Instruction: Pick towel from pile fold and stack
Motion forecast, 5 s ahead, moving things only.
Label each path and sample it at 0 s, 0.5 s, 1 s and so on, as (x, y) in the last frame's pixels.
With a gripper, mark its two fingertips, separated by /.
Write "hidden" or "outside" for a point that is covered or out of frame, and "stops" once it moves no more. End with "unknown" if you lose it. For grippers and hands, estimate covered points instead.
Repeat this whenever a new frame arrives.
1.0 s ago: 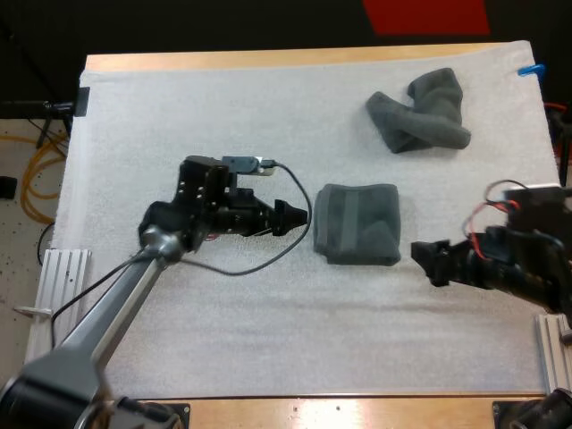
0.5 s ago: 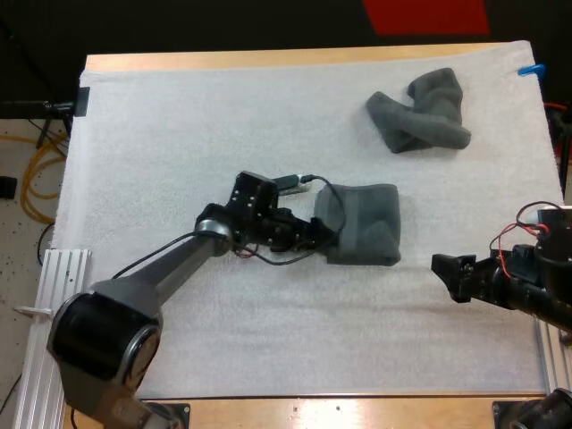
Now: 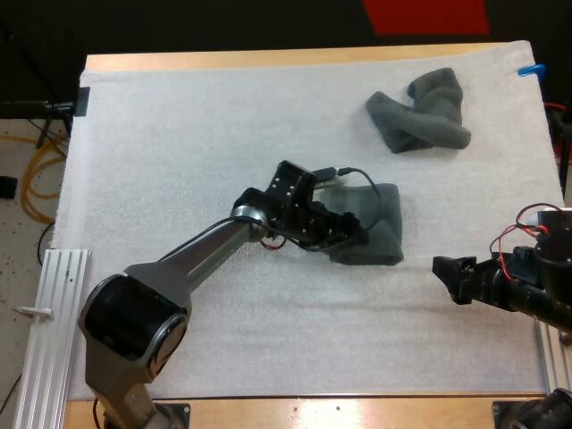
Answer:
folded dark gray towel: (360, 224) (355, 227) (213, 212) (181, 213) (149, 214) stops
robot's left gripper: (348, 241)/(379, 233) (355, 243)/(356, 243) (203, 217)/(205, 216) (135, 219)/(144, 217) (77, 185)/(112, 179) (104, 165)/(146, 164) (103, 216)/(149, 219) (35, 271)/(89, 269) outside/(54, 333) outside/(37, 427) (10, 398)/(64, 392)
robot's right gripper: (435, 268)/(490, 247) (435, 267)/(490, 247) (435, 267)/(490, 247) (435, 267)/(490, 247) (435, 266)/(489, 245) (431, 269)/(485, 246) (498, 239)/(561, 224) (543, 270)/outside (570, 323)/outside outside (570, 331)/outside

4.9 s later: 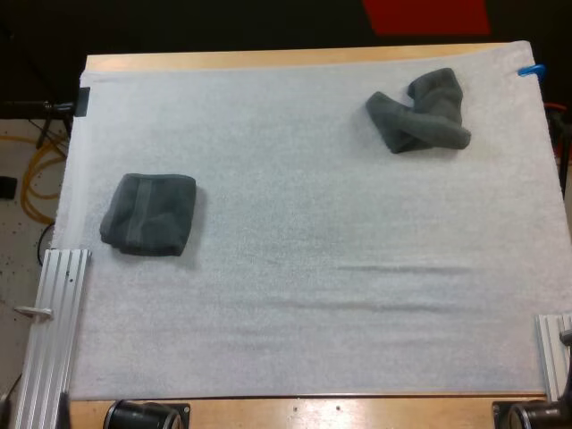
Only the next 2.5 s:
robot's left gripper: outside/(51, 409) (107, 314)/(149, 318) (125, 296)/(164, 299) (125, 296)/(164, 299) (111, 298)/(151, 296) (111, 298)/(151, 296)
robot's right gripper: outside (537, 317)/outside (530, 309)/outside stops

